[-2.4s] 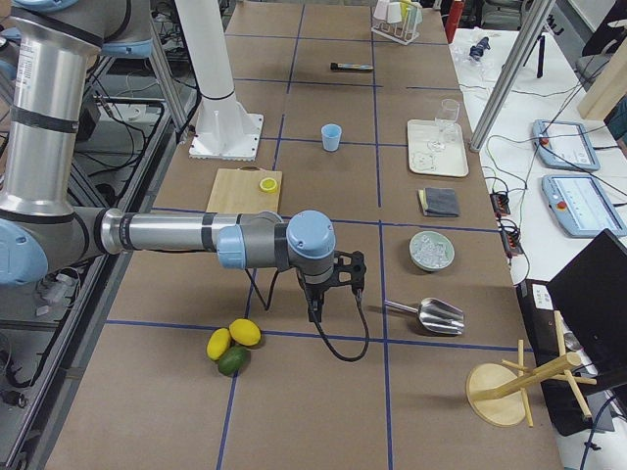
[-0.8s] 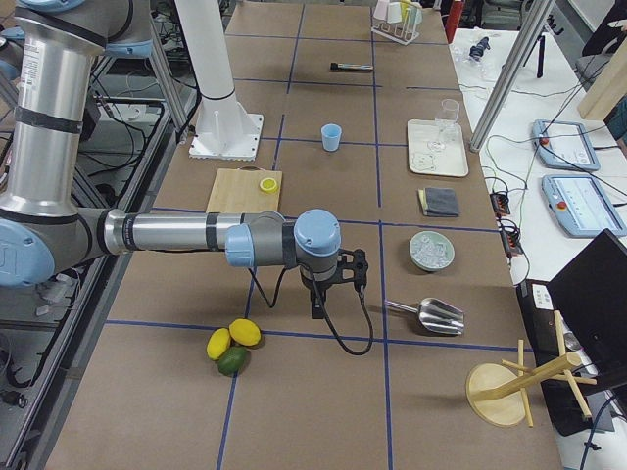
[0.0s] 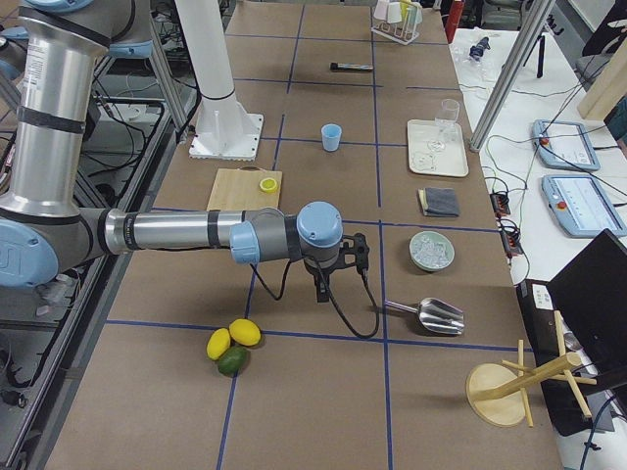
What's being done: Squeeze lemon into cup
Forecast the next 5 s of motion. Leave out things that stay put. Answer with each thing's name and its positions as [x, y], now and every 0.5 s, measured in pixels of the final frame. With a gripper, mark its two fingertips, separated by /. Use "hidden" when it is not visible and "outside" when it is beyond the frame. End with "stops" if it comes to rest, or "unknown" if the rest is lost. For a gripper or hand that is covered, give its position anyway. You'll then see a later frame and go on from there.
robot's right gripper: [320, 260]/[322, 293] [322, 224]/[320, 252] [298, 192]/[296, 215] [289, 168]/[285, 188] [279, 169]/[275, 186] [273, 174]/[269, 190] [271, 180]/[268, 195] [271, 180]/[267, 195] [271, 183]/[268, 193] [270, 182]/[268, 188] [271, 180]/[270, 185]

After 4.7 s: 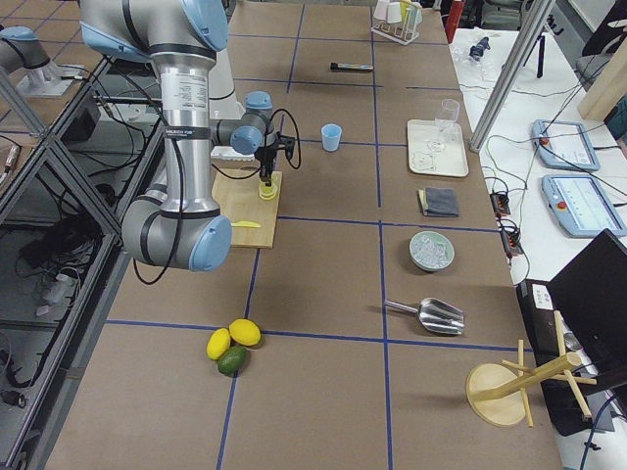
yellow lemon slice: [267, 181] [276, 169] [284, 158] [304, 139] [323, 124] [329, 124] [333, 125] [331, 126] [329, 127] hidden hidden
robot's right gripper: [270, 182]/[269, 186] [273, 178]/[271, 183] [281, 163]/[280, 168] [304, 140]/[303, 144] [329, 124]/[329, 128] [336, 124]/[335, 129] [332, 124]/[330, 133] [329, 125]/[327, 135] [330, 126]/[327, 136] stops

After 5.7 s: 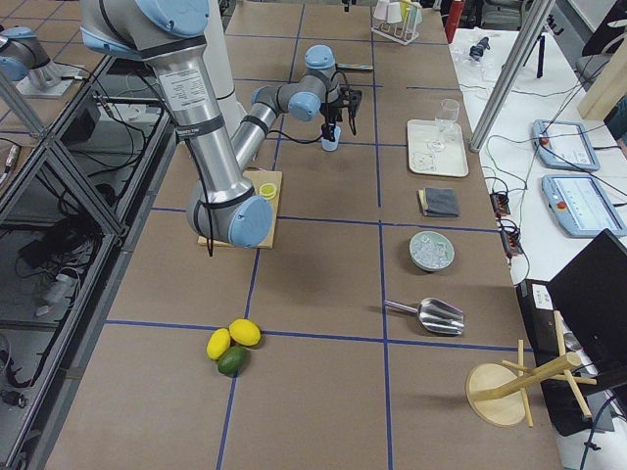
metal muddler with black tip: [352, 68] [352, 68] [352, 68] [352, 68] [352, 68] [352, 68] [357, 59] [361, 54] [358, 69] [355, 85] [352, 96]
robot's left gripper: [353, 5]/[346, 12] [354, 31]/[350, 38] [359, 48]/[357, 57] [359, 59]/[357, 68] [358, 65]/[356, 73] [357, 69]/[356, 72] [362, 64]/[361, 67] [369, 51]/[368, 54] [365, 72]/[362, 74] [366, 80]/[364, 83] [359, 91]/[356, 95]
robot's right gripper: [339, 123]/[333, 141] [341, 160]/[334, 180] [340, 182]/[336, 203] [340, 186]/[336, 207] [340, 185]/[336, 207] [340, 184]/[336, 206] [340, 184]/[336, 205] [341, 183]/[337, 205] [341, 187]/[337, 210] stops

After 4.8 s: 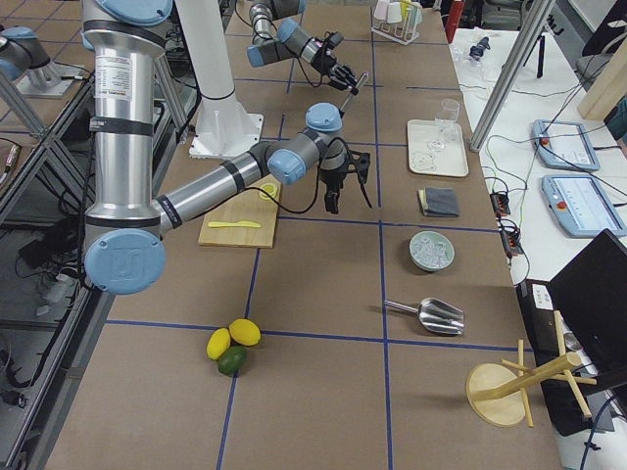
metal muddler with black tip: [353, 94] [350, 98] [347, 102] [344, 107] [342, 111] [341, 116] [340, 110] [342, 98] [354, 82] [366, 66] [367, 59]
robot's left gripper: [361, 90]/[358, 94] [354, 94]/[351, 98] [353, 98]/[350, 102] [352, 103]/[349, 107] [349, 109]/[346, 113] [348, 112]/[345, 116] [348, 112]/[345, 116] [347, 90]/[344, 93] [354, 64]/[350, 67] [372, 60]/[370, 64] [381, 52]/[379, 56]

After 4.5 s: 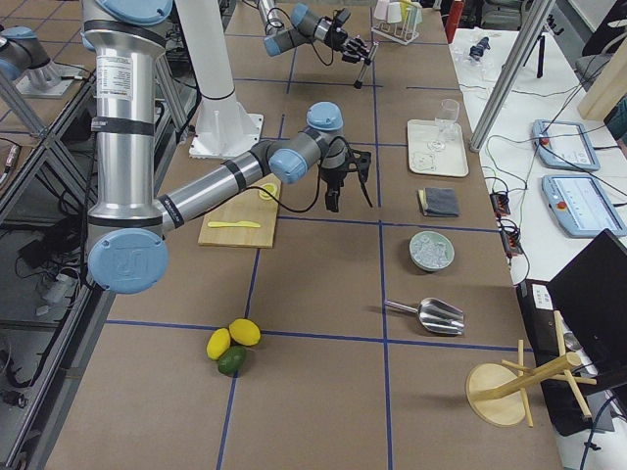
metal muddler with black tip: [366, 65] [367, 58] [365, 55] [355, 60] [349, 64] stops
robot's left gripper: [373, 59]/[371, 63] [381, 51]/[379, 56] [370, 52]/[368, 56] [357, 60]/[356, 64] [354, 64]/[354, 67] [355, 65]/[355, 69] [354, 66]/[354, 69] [354, 66]/[353, 70] [354, 67]/[353, 71] [355, 61]/[354, 72] [365, 42]/[363, 53]

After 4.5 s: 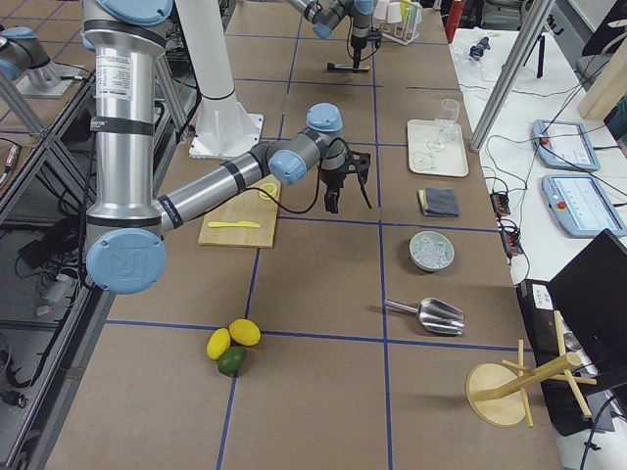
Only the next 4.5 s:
robot's left gripper: [355, 61]/[354, 72] [366, 40]/[364, 50] outside/[370, 3] outside outside stops
robot's right gripper: [340, 189]/[335, 212] [342, 189]/[337, 213] [354, 215]/[353, 242] [354, 267]/[356, 299] [346, 281]/[351, 315] [344, 278]/[347, 312] [341, 274]/[344, 307] [339, 271]/[344, 304] [336, 275]/[342, 307] [335, 276]/[341, 308]

